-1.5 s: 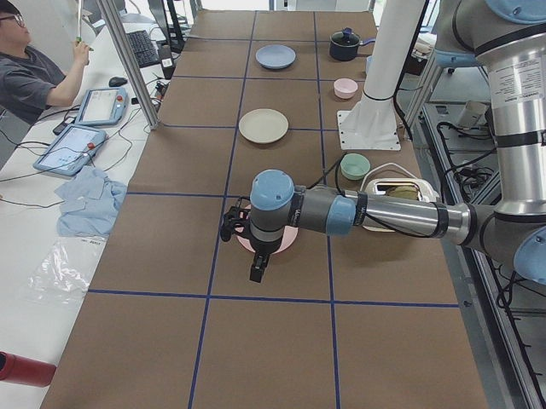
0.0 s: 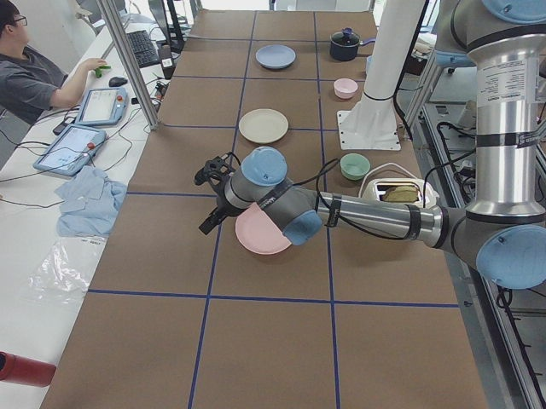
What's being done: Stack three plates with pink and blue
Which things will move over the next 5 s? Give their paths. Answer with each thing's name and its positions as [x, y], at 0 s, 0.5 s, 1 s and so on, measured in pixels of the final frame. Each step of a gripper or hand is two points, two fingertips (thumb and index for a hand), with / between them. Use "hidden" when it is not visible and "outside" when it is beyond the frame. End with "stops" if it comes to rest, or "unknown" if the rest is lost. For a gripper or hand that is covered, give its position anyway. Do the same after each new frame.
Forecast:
pink plate: [265, 228] [265, 228] [265, 228] [266, 224] [268, 220] [269, 215] [266, 181] [265, 154] [267, 135] [269, 120] [268, 121]
person's hand: [98, 66]/[107, 63] [62, 57]/[70, 51] [26, 48]/[33, 39] [19, 47]/[26, 37] stops
robot's left gripper: [206, 228]/[227, 208] [237, 248]/[254, 227] [247, 253]/[257, 231] [253, 254]/[260, 235] [258, 255]/[262, 243] [260, 238]/[261, 234] [260, 205]/[261, 204] [256, 159]/[256, 158] [265, 131]/[265, 130] stops

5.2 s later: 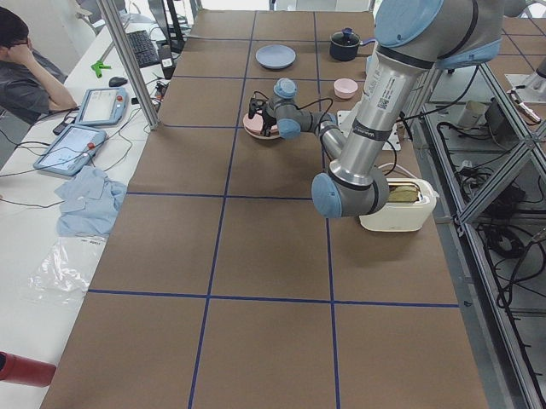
blue plate: [276, 56] [276, 56] [276, 56] [276, 56] [276, 56] [276, 56] [276, 57] [278, 58] [279, 59] [271, 67] [258, 77]
robot's left gripper: [262, 134]/[262, 133] [260, 139]/[261, 133] [258, 139]/[262, 122] [249, 135]/[259, 120] [224, 157]/[244, 145] [219, 168]/[241, 157] [219, 169]/[241, 158] [219, 171]/[241, 160] stops
robot's right gripper: [272, 4]/outside [272, 4]/outside [272, 4]/outside [276, 14]/[276, 9] [283, 25]/[284, 20] [280, 38]/[281, 34] [278, 48]/[279, 43] [280, 50]/[280, 48] [278, 48]/[278, 48] [265, 50]/[265, 50] [256, 63]/[256, 63]

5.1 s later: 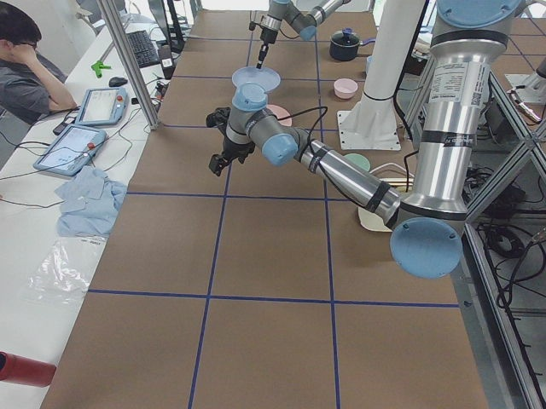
blue plate: [256, 79] [262, 95] [268, 111] [269, 116] [267, 118] stops
robot's left gripper: [218, 174]/[240, 163] [218, 174]/[239, 163] [218, 174]/[239, 163] [218, 175]/[239, 163] [218, 177]/[240, 165] [218, 203]/[238, 189] [198, 253]/[216, 232] [210, 277]/[223, 249] [228, 291]/[238, 262] [234, 283]/[244, 253] [250, 286]/[257, 255]
robot's right gripper: [256, 67]/[256, 67] [262, 86]/[263, 86] [269, 96]/[269, 95] [266, 101]/[268, 99] [256, 85]/[260, 77] [244, 47]/[247, 38] [248, 14]/[247, 6] [270, 1]/outside [279, 2]/outside [279, 5]/outside [279, 7]/outside

